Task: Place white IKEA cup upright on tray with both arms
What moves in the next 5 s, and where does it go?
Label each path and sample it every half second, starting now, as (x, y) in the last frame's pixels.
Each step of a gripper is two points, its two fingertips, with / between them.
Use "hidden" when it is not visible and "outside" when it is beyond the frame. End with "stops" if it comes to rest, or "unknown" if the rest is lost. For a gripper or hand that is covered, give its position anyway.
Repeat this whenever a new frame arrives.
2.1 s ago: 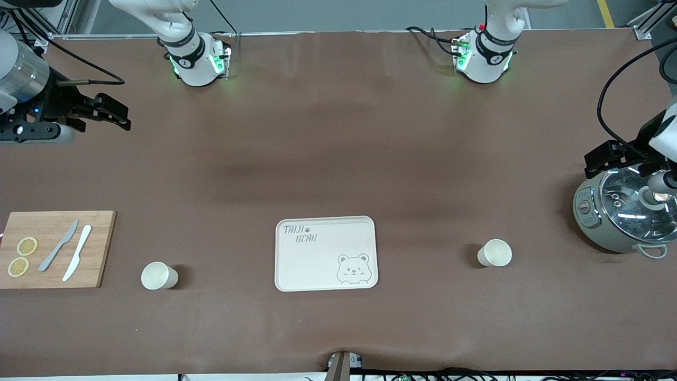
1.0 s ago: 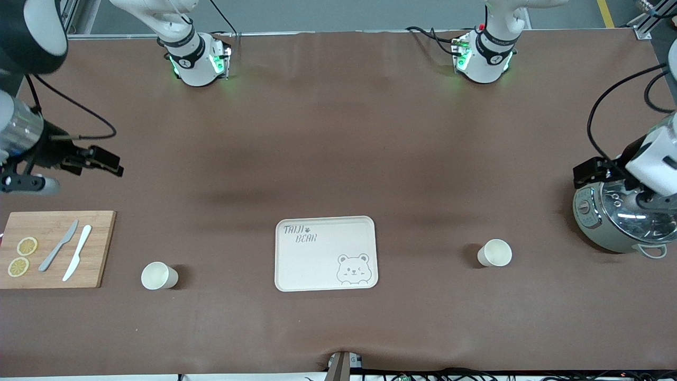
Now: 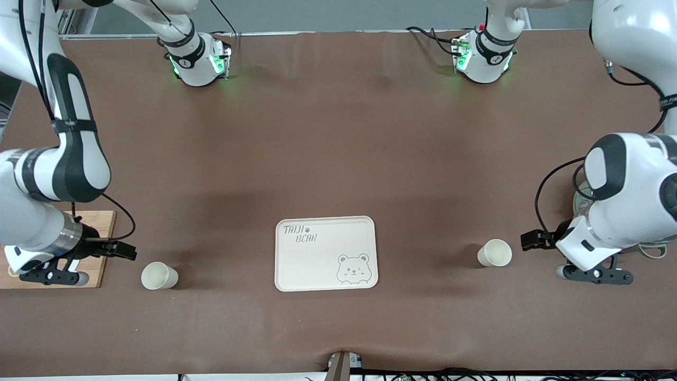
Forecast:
white cup: (160, 276) (160, 276) (160, 276) (160, 276) (160, 276) (160, 276) (160, 277) (162, 279) (194, 274) (238, 267) (270, 257)
white cup: (494, 253) (494, 253) (494, 253) (494, 253) (494, 253) (493, 255) (482, 256) (455, 254) (416, 246) (376, 237) (361, 237)
robot's left gripper: (525, 247)/(561, 251) (499, 257)/(532, 260) (493, 257)/(524, 260) (488, 253)/(517, 256) (494, 254)/(506, 255) (501, 256)/(502, 256) (492, 260)/(493, 261) (465, 257)/(466, 257) (414, 243)/(415, 243) (384, 238)/(385, 238) (367, 237)/(368, 237)
robot's right gripper: (101, 254)/(134, 256) (108, 267)/(138, 269) (114, 275)/(143, 277) (126, 277)/(154, 280) (132, 276)/(159, 279) (141, 278)/(160, 279) (152, 279)/(153, 279) (151, 280)/(153, 280) (178, 271)/(179, 272) (231, 260)/(232, 261) (266, 251)/(267, 252)

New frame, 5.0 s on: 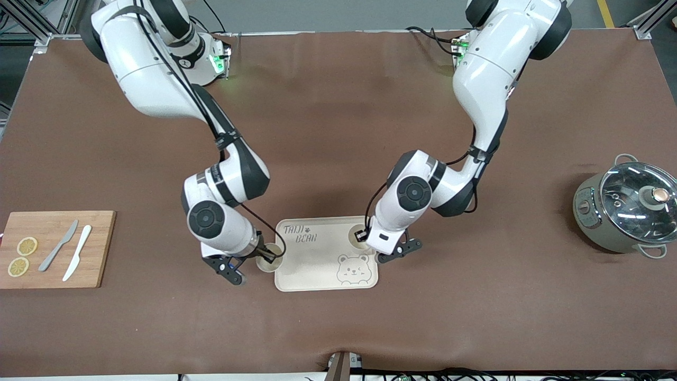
white cup: (270, 257) (285, 256) (293, 256) stops
robot's left gripper: (368, 238)/(369, 237) (365, 237)/(367, 236) (358, 242)/(378, 233) (361, 240)/(388, 230) (382, 239)/(415, 233) (422, 241)/(457, 237) (468, 233)/(507, 234) (517, 220)/(558, 221) (543, 190)/(585, 188) (557, 163)/(601, 161) (577, 157)/(621, 155)
robot's right gripper: (265, 251)/(266, 252) (281, 252)/(281, 252) (288, 252)/(289, 253) (285, 250)/(294, 257) (266, 237)/(290, 254) (219, 179)/(250, 197) (156, 104)/(192, 116) (80, 111)/(119, 117) (45, 116)/(84, 119) stops

